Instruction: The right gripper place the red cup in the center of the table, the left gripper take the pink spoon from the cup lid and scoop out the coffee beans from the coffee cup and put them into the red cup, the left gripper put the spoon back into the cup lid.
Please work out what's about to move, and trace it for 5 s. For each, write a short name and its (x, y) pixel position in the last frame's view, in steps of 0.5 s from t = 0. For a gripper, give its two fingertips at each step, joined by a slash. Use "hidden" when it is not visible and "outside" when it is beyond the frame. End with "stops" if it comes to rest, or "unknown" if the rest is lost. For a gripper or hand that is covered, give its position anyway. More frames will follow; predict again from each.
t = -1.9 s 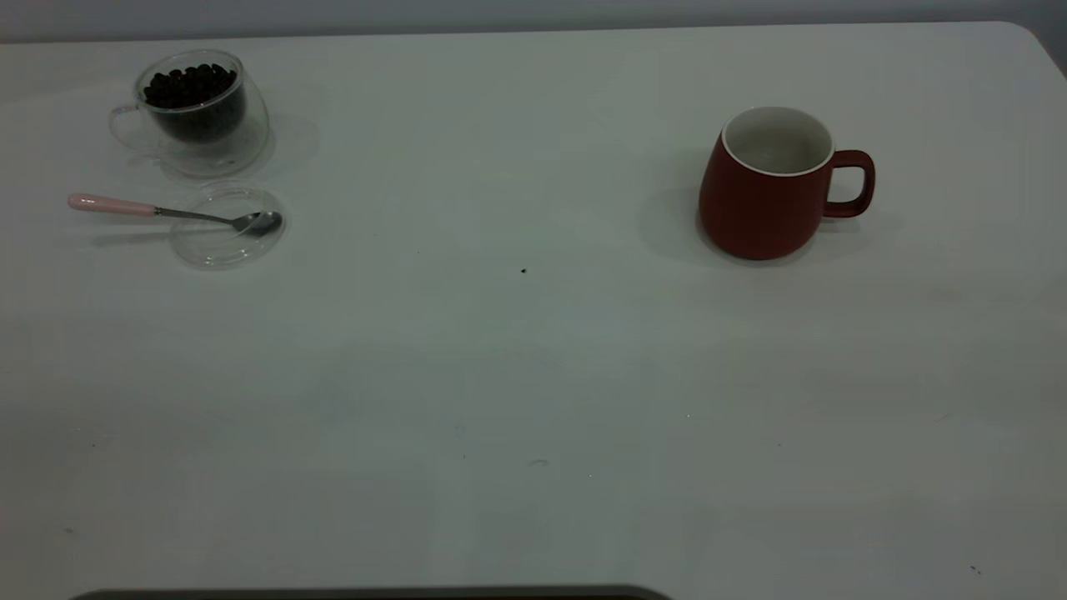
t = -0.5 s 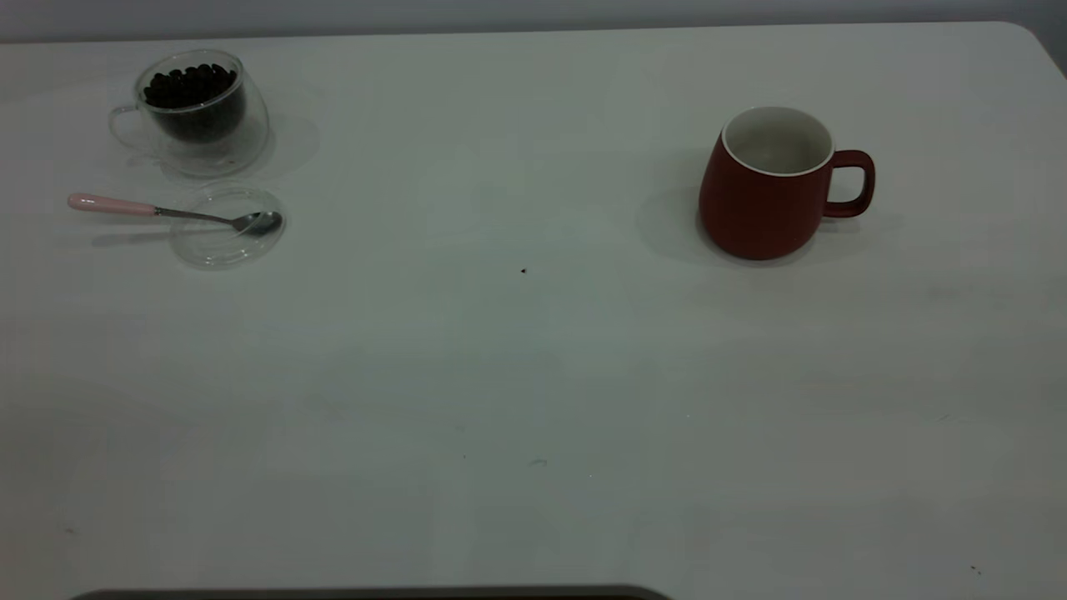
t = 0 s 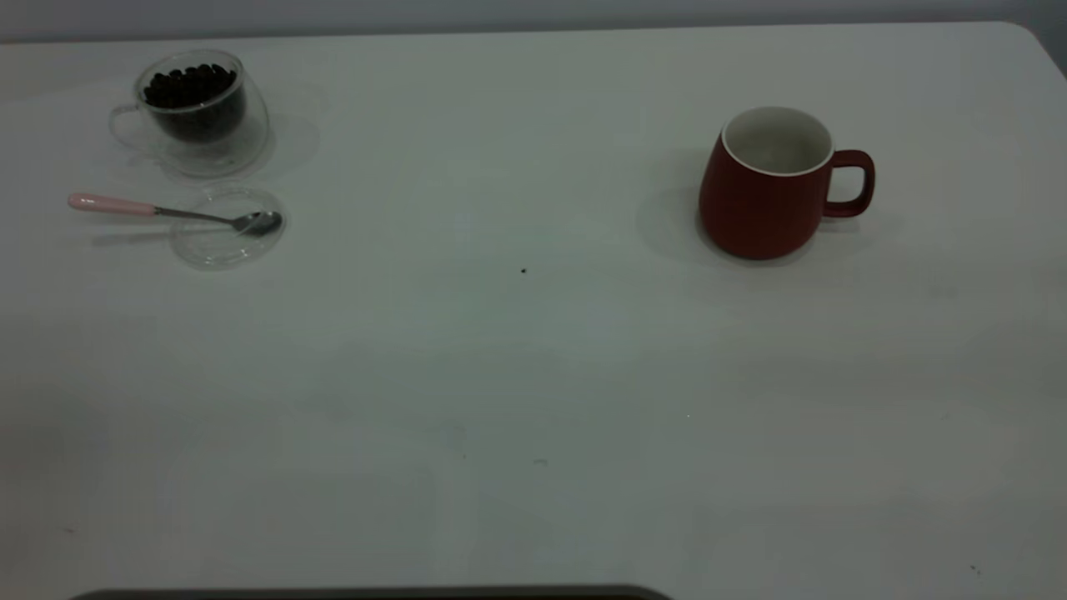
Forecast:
red cup: (779, 183) (779, 183) (779, 183) (779, 183) (749, 180) (674, 171) (550, 150) (529, 157) stops
robot's right gripper: outside outside (968, 82)/(1018, 40) (931, 190)/(944, 136) (862, 194)/(881, 146) (732, 191)/(748, 141) (592, 177)/(609, 127) (564, 149)/(580, 97) outside outside outside

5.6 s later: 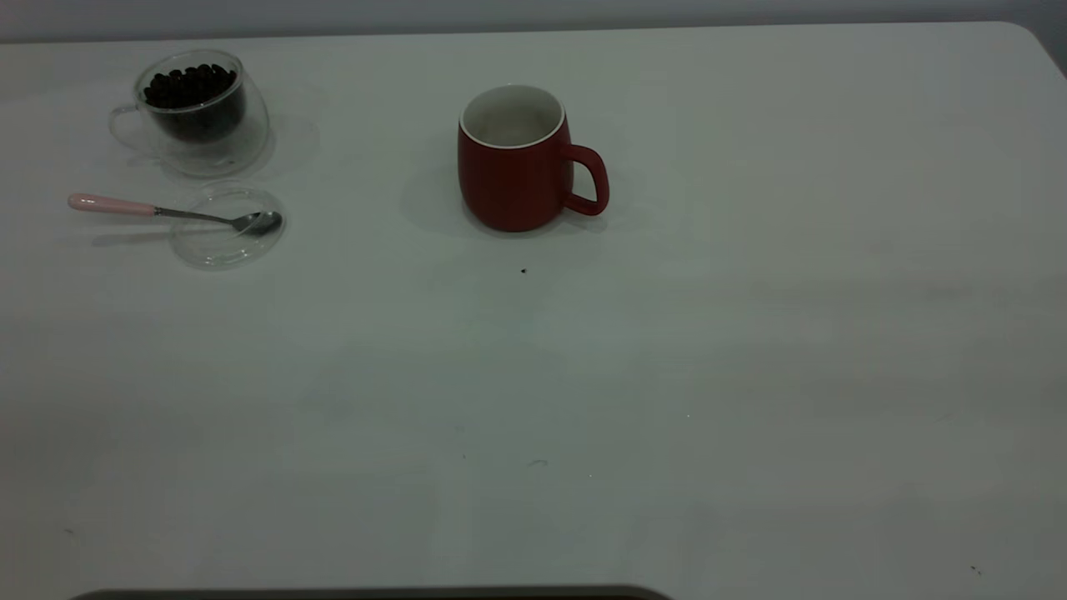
robot's left gripper: outside outside outside outside outside outside outside outside/(29, 154) (81, 204)/(115, 175) (102, 232)/(136, 207) (123, 248)/(153, 222)

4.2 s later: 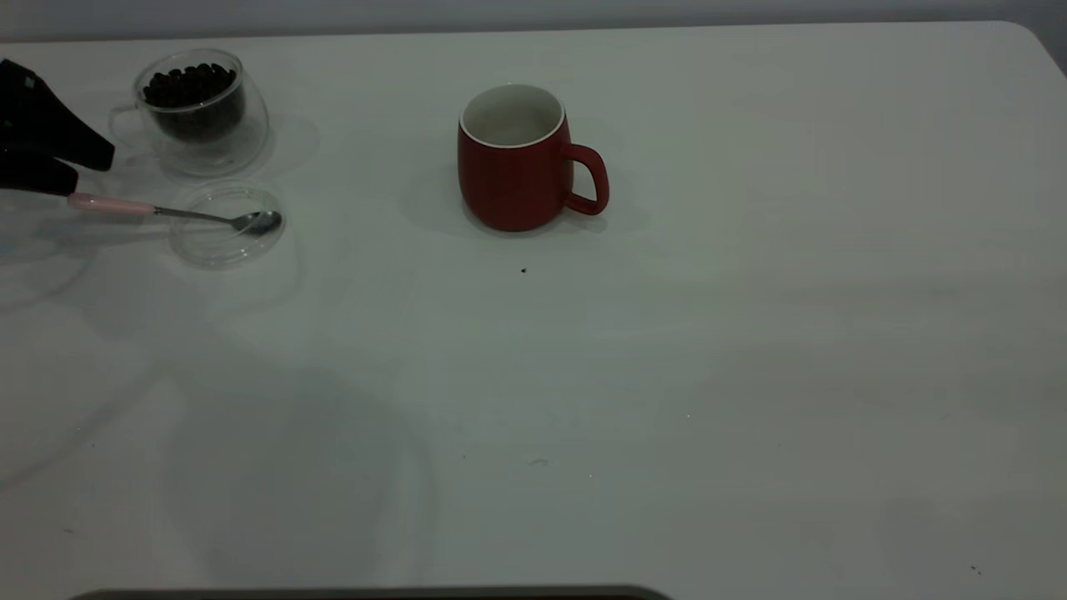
pink-handled spoon: (175, 212) (175, 213) (175, 213) (176, 211) (161, 192) (128, 112) (114, 28) (115, 53) (117, 78) (128, 98) (113, 90)
robot's left gripper: (88, 204)/(124, 179) (109, 244)/(141, 219) (130, 248)/(158, 220) (134, 247)/(158, 221) (123, 227)/(127, 219) (68, 150)/(71, 141) (43, 10)/outside (76, 87)/(80, 78) (83, 106)/(87, 98) (103, 132)/(107, 122) (91, 128)/(93, 117)

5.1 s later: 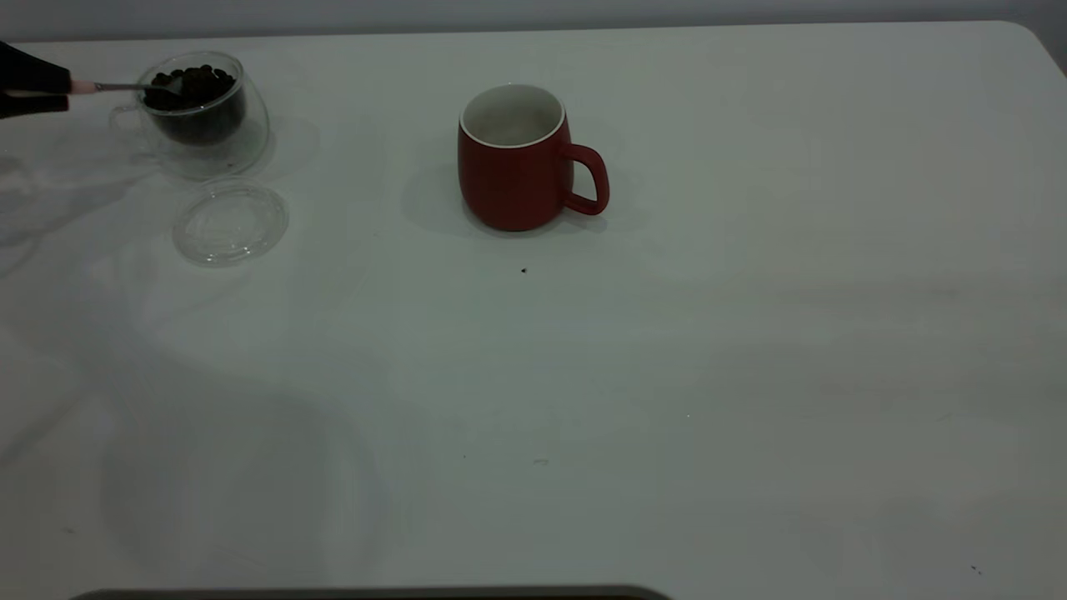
pink-handled spoon: (108, 87) (107, 80) (107, 77) (120, 65) (208, 59) (291, 61) (363, 66) (407, 68) (414, 67) (422, 65) hidden
robot's left gripper: (79, 119)/(80, 108) (72, 113)/(73, 101) (73, 111)/(74, 99) (86, 97)/(86, 84) (168, 90)/(168, 77) (288, 91)/(290, 78) (350, 92)/(352, 79) (376, 96)/(379, 84) (376, 94)/(379, 86) (383, 93)/(384, 90) outside

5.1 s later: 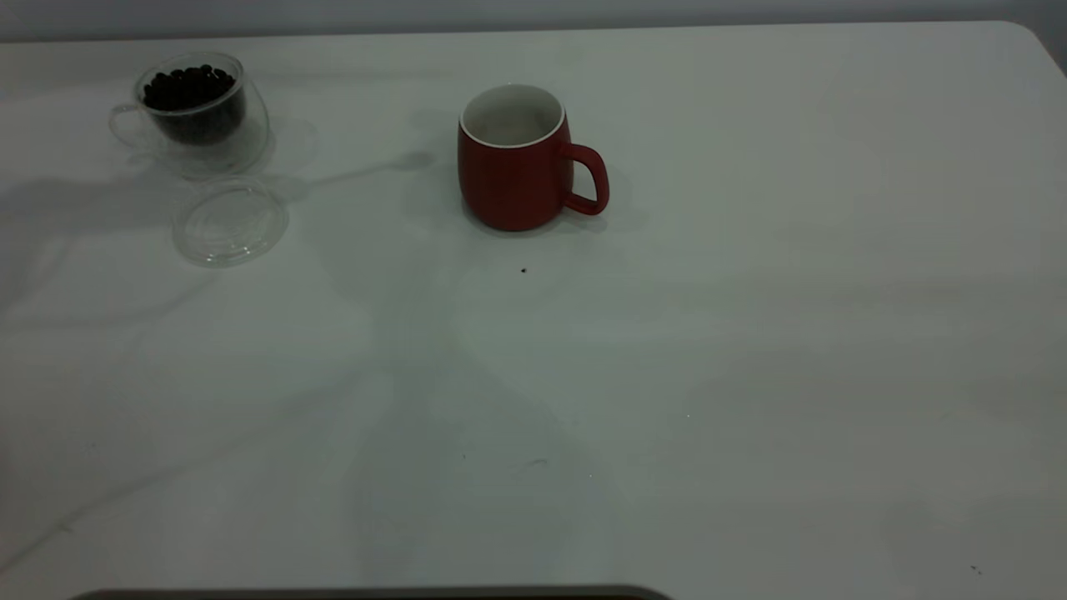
pink-handled spoon: hidden hidden hidden (125, 213) (138, 215) (158, 219) (177, 222) stops
robot's left gripper: outside outside outside (37, 214)/(41, 203) (99, 250)/(102, 240) (122, 249)/(125, 238) (119, 264)/(130, 229) (49, 180)/(56, 139) outside outside outside

